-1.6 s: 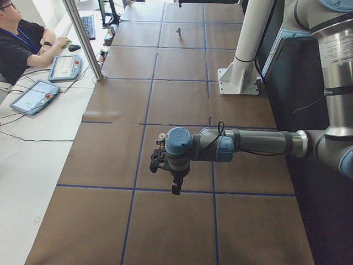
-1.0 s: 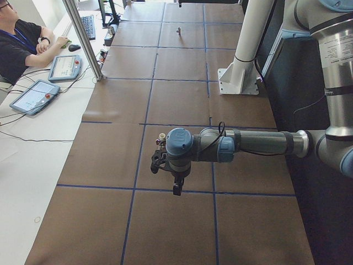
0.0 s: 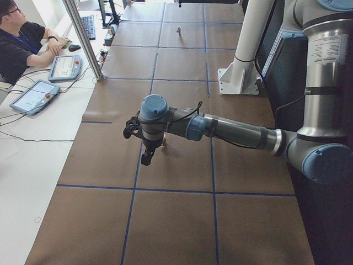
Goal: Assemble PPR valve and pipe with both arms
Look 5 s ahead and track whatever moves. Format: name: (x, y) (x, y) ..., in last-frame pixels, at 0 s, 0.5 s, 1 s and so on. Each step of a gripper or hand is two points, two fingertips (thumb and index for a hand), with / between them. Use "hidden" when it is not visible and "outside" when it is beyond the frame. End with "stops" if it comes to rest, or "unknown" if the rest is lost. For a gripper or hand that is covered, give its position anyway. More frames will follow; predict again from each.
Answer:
white and brass PPR valve: (162, 140) (162, 140) (162, 140) (162, 140) (162, 140) (162, 138) (164, 123) (166, 109) (168, 95) (169, 83) (170, 72)
robot's left gripper: (149, 163)/(157, 146) (155, 153)/(159, 137) (162, 147)/(164, 133) (164, 144)/(166, 130) (163, 143)/(165, 130) (164, 141)/(165, 133) (164, 137)/(165, 132) (163, 117)/(164, 112) (172, 89)/(172, 85) (173, 72)/(172, 68) (173, 70)/(172, 67)

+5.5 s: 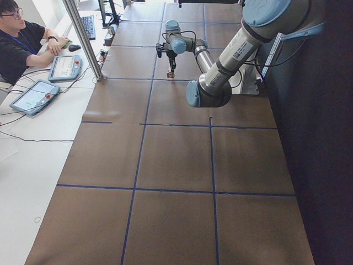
hand on the right: (48, 50)/(55, 55) (48, 50)/(55, 55) (48, 50)/(55, 55) (46, 48)/(53, 53) (43, 44)/(49, 50) (43, 44)/(49, 49) (44, 43)/(49, 49) (43, 41)/(48, 48) (43, 38)/(47, 48) (43, 37)/(47, 48) (43, 41)/(47, 49)
robot's left gripper: (173, 72)/(172, 68) (173, 72)/(172, 69) (174, 74)/(172, 70) (174, 73)/(172, 64) (173, 84)/(174, 74) (161, 110)/(166, 99) (154, 145)/(160, 131) (156, 184)/(163, 166) (163, 192)/(168, 173) (163, 191)/(168, 171) (163, 189)/(167, 169)
robot's right gripper: (180, 7)/(178, 3) (180, 7)/(178, 3) (180, 7)/(178, 3) (180, 7)/(178, 3) (178, 8)/(177, 3) (177, 8)/(175, 3) (175, 8)/(173, 5) (173, 9)/(172, 6) (172, 18)/(171, 14) (174, 25)/(173, 20) (177, 28)/(175, 23)

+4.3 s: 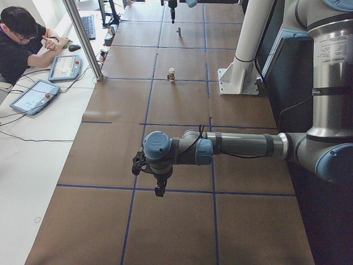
small metal pipe fitting: (179, 31) (179, 31) (179, 31) (179, 31) (179, 30) (178, 30) (177, 30) (170, 32) (166, 43) (170, 51) (174, 59)
hand on the right: (42, 36)/(46, 47) (43, 39)/(47, 49) (43, 42)/(47, 50) (43, 45)/(48, 51) (43, 46)/(48, 52) stops
robot's right gripper: (173, 23)/(172, 19) (176, 27)/(174, 22) (178, 29)/(177, 24) (180, 30)/(178, 26) (180, 31)/(179, 26) (180, 31)/(179, 29) (178, 30)/(178, 29) (170, 33)/(170, 31) (165, 43)/(167, 42) (168, 52)/(171, 50) (173, 59)/(176, 58)

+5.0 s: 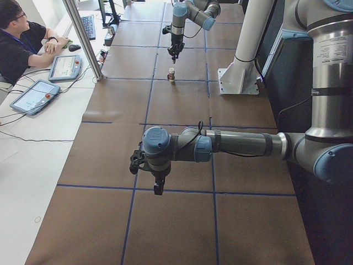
small metal pipe fitting: (174, 59) (173, 61) (172, 63) (172, 65) stops
robot's right gripper: (173, 60)/(176, 58) (172, 64)/(174, 62) (171, 64)/(174, 63) (171, 66)/(174, 64) (172, 66)/(175, 65) (173, 67)/(175, 65) (172, 68)/(175, 66) (172, 68)/(175, 66) (169, 68)/(177, 62) (161, 60)/(168, 54) (150, 45)/(155, 38)

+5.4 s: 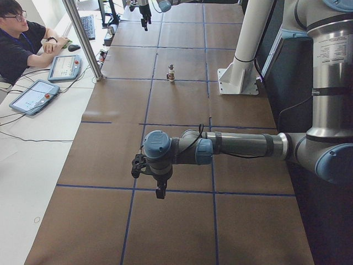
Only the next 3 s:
robot's right gripper: (147, 32)/(150, 25) (157, 14)/(157, 8) (173, 7)/(172, 2) (182, 4)/outside stops

